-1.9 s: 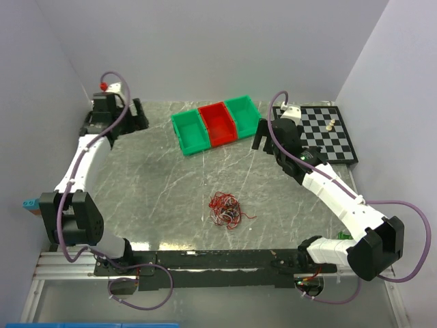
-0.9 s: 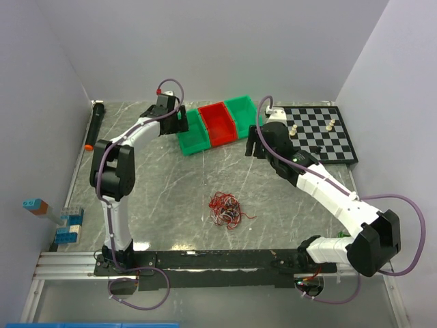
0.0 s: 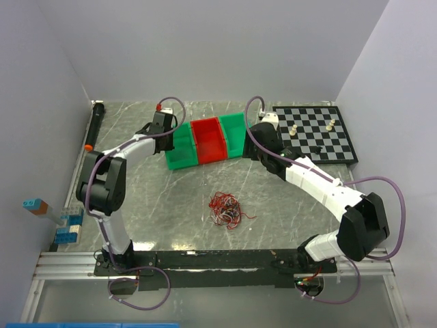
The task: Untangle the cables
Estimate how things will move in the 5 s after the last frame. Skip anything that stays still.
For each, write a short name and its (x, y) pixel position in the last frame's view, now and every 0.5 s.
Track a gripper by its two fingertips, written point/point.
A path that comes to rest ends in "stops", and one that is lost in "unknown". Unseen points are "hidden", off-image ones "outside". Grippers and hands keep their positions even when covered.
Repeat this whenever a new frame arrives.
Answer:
green and red three-compartment bin: (209, 141) (212, 156) (214, 175) (214, 178) (217, 175) stops
red cable: (225, 208) (225, 208) (223, 216) stops
red cable: (223, 207) (223, 207) (222, 217) stops
red cable: (228, 213) (228, 213) (227, 222) stops
white cable: (225, 211) (225, 211) (224, 221) stops
black cable: (228, 210) (228, 210) (227, 219) stops
robot's left gripper: (164, 146)/(168, 146) (166, 163)/(171, 164) (169, 168)/(171, 169) (165, 171)/(177, 175) (169, 173)/(181, 178) (168, 169)/(187, 177) (179, 166)/(193, 182) (209, 195)/(215, 214) (220, 198)/(222, 217) (225, 205)/(224, 221) (223, 214)/(223, 214)
robot's right gripper: (246, 149)/(260, 150) (248, 161)/(262, 163) (253, 165)/(267, 167) (256, 161)/(262, 162) (257, 154)/(263, 155) (255, 153)/(271, 157) (240, 172)/(256, 172) (236, 206)/(245, 205) (239, 209)/(247, 208) (240, 207)/(247, 206) (242, 205)/(247, 205)

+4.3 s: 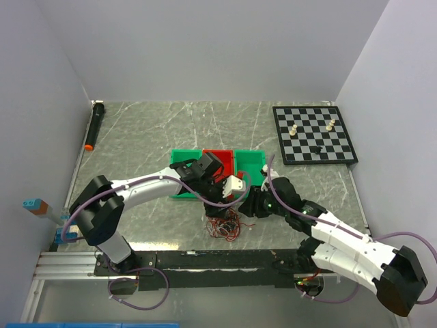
red cable: (223, 219) (223, 219) (222, 216) (221, 211) (219, 208) (206, 179) (193, 147) (186, 131) (187, 132) (188, 134) (184, 143)
red cable: (222, 219) (222, 219) (222, 218) (220, 214) (218, 213) (214, 212) (209, 210) stops
red cable: (227, 224) (227, 224) (227, 222) (227, 218) (225, 219) (224, 216) (224, 213) stops
white cable: (223, 223) (223, 223) (224, 222) (223, 218) (221, 219) (220, 216) (219, 212) stops
black cable: (227, 221) (227, 221) (227, 220) (228, 218) (225, 218) (224, 215) (223, 212) stops
robot's left gripper: (225, 204)/(224, 219) (225, 211)/(225, 214) (228, 203)/(228, 203) (222, 201)/(222, 201) (221, 199)/(221, 199) (220, 185)/(220, 185) (209, 130)/(209, 130) (180, 88)/(180, 88) (140, 61)/(140, 61) (182, 114)/(182, 114) (180, 117)/(180, 117)
robot's right gripper: (239, 209)/(247, 208) (241, 206)/(247, 206) (239, 205)/(244, 205) (235, 205)/(242, 204) (230, 205)/(237, 205) (230, 206)/(230, 206) (239, 216)/(239, 216) (242, 218)/(242, 218) (242, 222)/(242, 222) (242, 220)/(242, 220) (231, 209)/(240, 206)

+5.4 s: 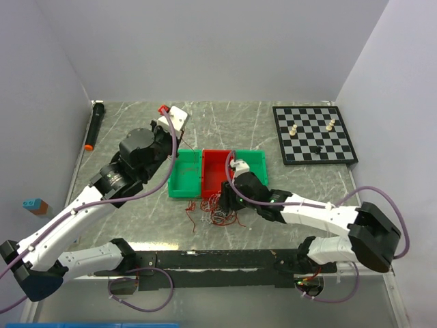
red cable: (184, 156) (187, 164) (187, 166) (186, 169) (187, 174) stops
robot's left gripper: (180, 127)/(180, 127) (186, 133)/(186, 133) (188, 138)/(188, 138) (189, 145)/(189, 145) (193, 156)/(193, 156) (187, 160)/(188, 160) (179, 159)/(197, 168) (193, 172)/(199, 184) (195, 204)/(199, 214) (192, 203)/(197, 214) (194, 210)/(194, 210)
robot's right gripper: (218, 202)/(228, 199) (218, 217)/(223, 214) (228, 222)/(232, 220) (229, 221)/(233, 218) (229, 218)/(234, 215) (227, 214)/(233, 211) (227, 212)/(233, 209) (232, 212)/(238, 210) stops

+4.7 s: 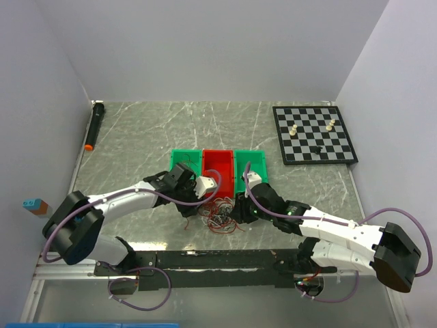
red cable: (204, 212) (202, 212) (201, 185) (194, 147) (156, 97) (126, 58) (149, 81) (172, 103) (175, 114) (175, 122) (161, 105)
red cable: (221, 217) (221, 217) (222, 218) (223, 219) (222, 231) (221, 242) stops
robot's left gripper: (192, 206)/(196, 214) (194, 209)/(194, 209) (195, 170)/(195, 170) (189, 124)/(189, 124) (153, 62)/(153, 62) (121, 36)/(121, 36) (159, 88)/(159, 88) (162, 84)/(162, 84) (157, 66)/(157, 66) (169, 95)/(169, 95) (148, 62)/(148, 62)
robot's right gripper: (230, 214)/(236, 212) (229, 217)/(235, 215) (230, 221)/(236, 218) (236, 226)/(240, 225) (238, 229)/(241, 228) (238, 230)/(240, 229) (240, 228)/(242, 227) stops

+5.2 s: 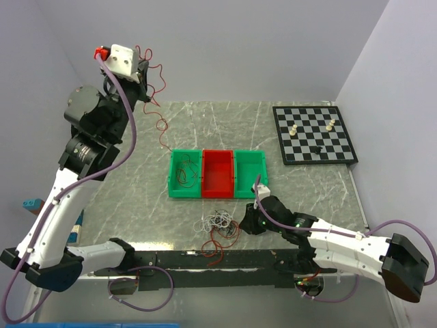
red cable: (156, 97) (173, 128) (182, 143) (186, 165) (185, 170) stops
robot's left gripper: (147, 61)/(147, 61) (165, 102)/(165, 102) (182, 116)/(182, 116) (190, 144)/(190, 144) (183, 152)/(183, 152) (181, 153)/(181, 153) (188, 160)/(188, 160) (190, 161)/(194, 164) (187, 147)/(199, 159) (207, 200)/(204, 222) (214, 232)/(207, 243)
robot's right gripper: (240, 225)/(242, 225) (240, 225)/(242, 224) (239, 225)/(242, 224) (239, 223)/(242, 222) (239, 223)/(242, 222) (238, 222)/(241, 221) (239, 220)/(241, 219) (240, 219)/(242, 218) (240, 219)/(244, 218) (241, 218)/(245, 217) (243, 215)/(247, 214)

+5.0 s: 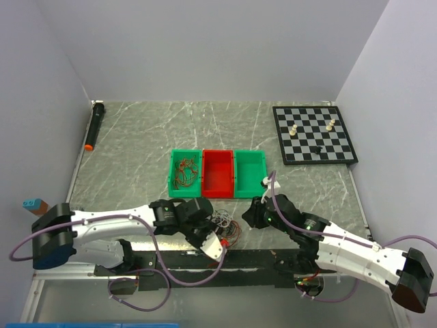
red cable: (221, 242) (223, 239) (229, 235) (234, 230) (237, 224) (215, 192) (189, 155) (186, 148) (188, 136) (181, 123) (172, 109)
white cable: (217, 220) (217, 220) (224, 221) (230, 222) (235, 222) stops
black cable: (223, 223) (223, 223) (229, 223) (234, 223) (239, 226) stops
robot's left gripper: (214, 233)/(207, 243) (215, 240)/(209, 246) (215, 241)/(215, 241) (232, 238)/(232, 238) (234, 216)/(234, 216) (216, 178)/(216, 178) (178, 132)/(178, 132) (184, 133)/(184, 133) (180, 122)/(180, 122) (168, 111)/(168, 111) (142, 75)/(142, 75)
robot's right gripper: (243, 215)/(247, 214) (245, 213)/(249, 212) (244, 213)/(248, 213) (228, 206)/(241, 202) (225, 207)/(239, 203) (227, 213)/(241, 209) (233, 217)/(246, 215) stops

